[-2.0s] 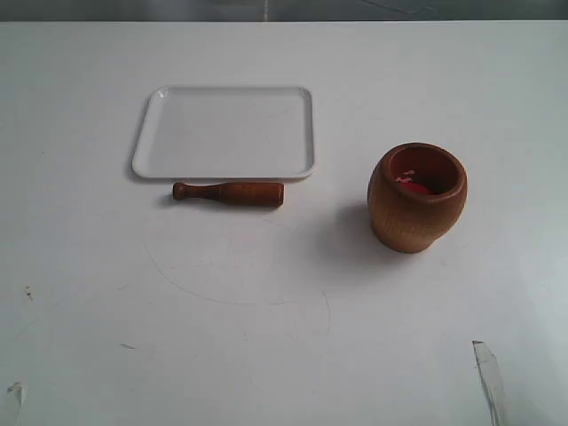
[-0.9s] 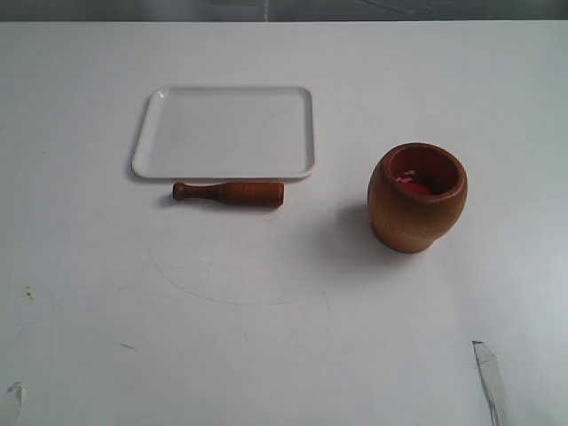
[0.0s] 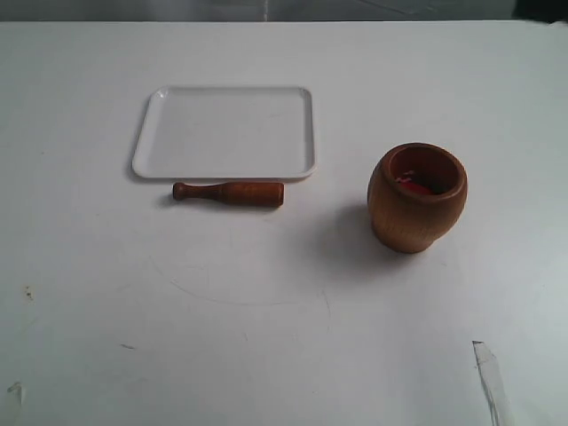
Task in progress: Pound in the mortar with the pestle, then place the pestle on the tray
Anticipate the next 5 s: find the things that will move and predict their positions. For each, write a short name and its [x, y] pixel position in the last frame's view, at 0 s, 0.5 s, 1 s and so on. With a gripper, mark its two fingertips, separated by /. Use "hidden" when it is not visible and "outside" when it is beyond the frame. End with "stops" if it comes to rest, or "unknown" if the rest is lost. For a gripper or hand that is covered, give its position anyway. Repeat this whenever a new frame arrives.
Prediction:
wooden pestle: [233, 193] [233, 193] [233, 193] [233, 193] [233, 193] [233, 193] [227, 175] [174, 81] [237, 50] [378, 89] [444, 125]
robot's right gripper: outside [479, 60]/[479, 60] [266, 169]/[266, 169] [190, 190]/[190, 190] [190, 203]/[192, 178] [198, 208]/[202, 174] [208, 194]/[209, 177] [120, 56]/[130, 35] outside [496, 60]/[526, 57] [428, 106]/[454, 99]

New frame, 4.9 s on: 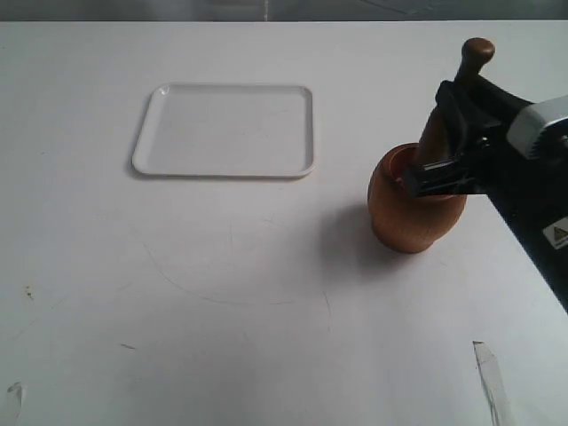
wooden pestle: [448, 120] [427, 146] [471, 71] [462, 79] [452, 88] [443, 96] [463, 76] [484, 55] [428, 130] [459, 33] [361, 76]
robot's right gripper: [442, 92]/[469, 86] [417, 131]/[441, 127] [479, 32]/[509, 28] [413, 127]/[437, 122] outside [432, 76]/[460, 69] [414, 104]/[440, 96] outside [403, 129]/[427, 123] outside [251, 50]/[265, 28]

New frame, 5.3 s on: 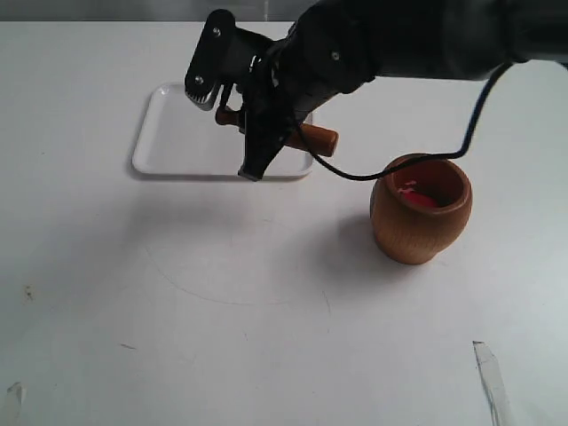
wooden pestle: [280, 130] [276, 127] [272, 123] [267, 122] [267, 126] [280, 120] [288, 117] stops
robot's right gripper: [249, 132]/[256, 113] [215, 113]/[221, 95] [224, 114]/[241, 66] [249, 43]/[258, 25] outside outside outside outside [543, 252]/[543, 252] [529, 284]/[529, 284] outside

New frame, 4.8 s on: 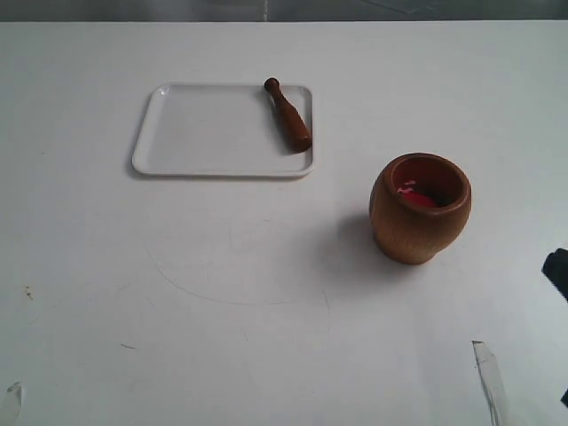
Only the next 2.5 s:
robot's right gripper: [560, 261]/[560, 261] outside outside stops

